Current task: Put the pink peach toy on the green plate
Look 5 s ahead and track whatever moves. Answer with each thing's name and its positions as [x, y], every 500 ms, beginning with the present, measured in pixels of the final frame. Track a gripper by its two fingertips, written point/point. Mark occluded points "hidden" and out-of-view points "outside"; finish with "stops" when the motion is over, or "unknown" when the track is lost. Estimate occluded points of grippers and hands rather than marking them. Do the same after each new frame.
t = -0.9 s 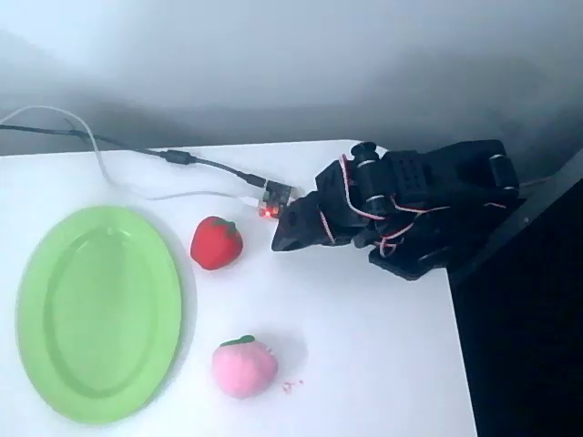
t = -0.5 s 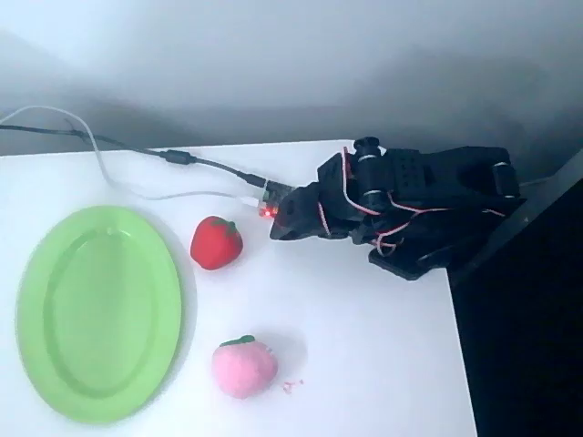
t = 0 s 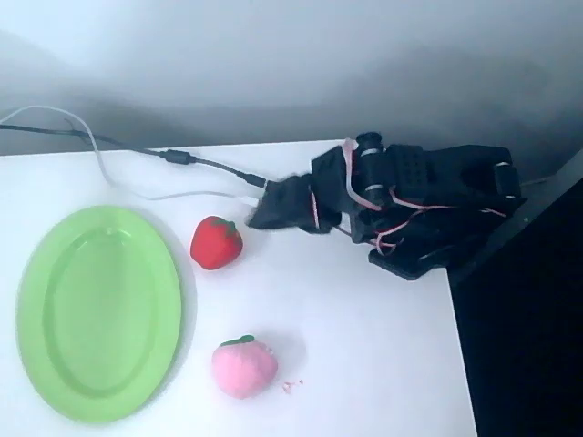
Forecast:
pink peach toy: [244, 367] [244, 367] [244, 367] [244, 367] [211, 360] [220, 370] [226, 374] [226, 375] [227, 378] [220, 366] [128, 298]
gripper: [225, 213]/[225, 213] [201, 210]/[201, 210] [207, 384]/[261, 374] [192, 435]/[263, 411] [218, 431]/[226, 427] [213, 400]/[226, 396] [194, 401]/[272, 398] outside/[270, 435] outside [151, 401]/[161, 400] [50, 303]/[60, 303]

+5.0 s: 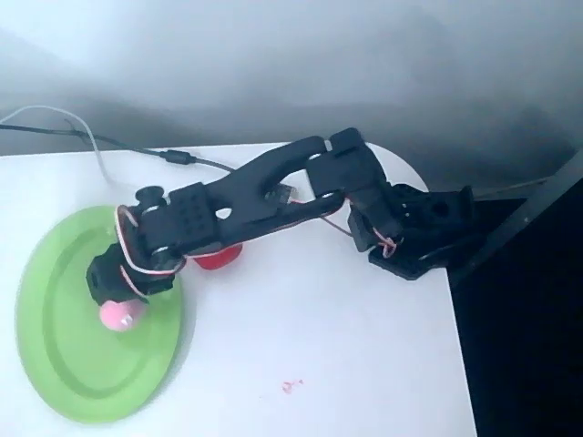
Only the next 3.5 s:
pink peach toy: [128, 298] [104, 314] [113, 292] stops
green oval plate: [98, 314] [100, 314] [123, 306] stops
red strawberry toy: [216, 243] [216, 243] [232, 239] [221, 244] stops
gripper: [50, 303]/[60, 303] [33, 316]/[45, 315] [40, 296]/[129, 291] [10, 276]/[96, 278] [168, 191]/[168, 192] [260, 225]/[260, 225] [266, 241]/[266, 241] [267, 238]/[267, 238]

